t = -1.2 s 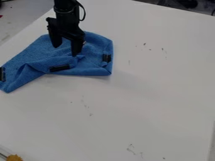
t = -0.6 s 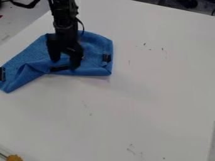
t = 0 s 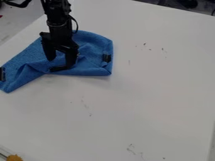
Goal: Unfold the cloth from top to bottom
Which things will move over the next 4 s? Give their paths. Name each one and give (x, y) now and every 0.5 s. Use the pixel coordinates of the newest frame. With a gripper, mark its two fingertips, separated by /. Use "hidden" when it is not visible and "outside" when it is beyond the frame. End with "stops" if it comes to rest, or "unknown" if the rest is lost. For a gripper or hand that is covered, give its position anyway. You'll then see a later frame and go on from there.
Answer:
blue cloth: (57, 59) (57, 59) (57, 59) (57, 59) (57, 59) (58, 60) (58, 67) (58, 72) (58, 75)
black gripper: (51, 61)/(69, 68) (54, 60)/(67, 65) (57, 61)/(64, 64) (58, 61)/(65, 62) (59, 61)/(63, 62) (64, 56)/(67, 57) (69, 74)/(73, 75) (70, 91)/(74, 92) (70, 101)/(75, 103)

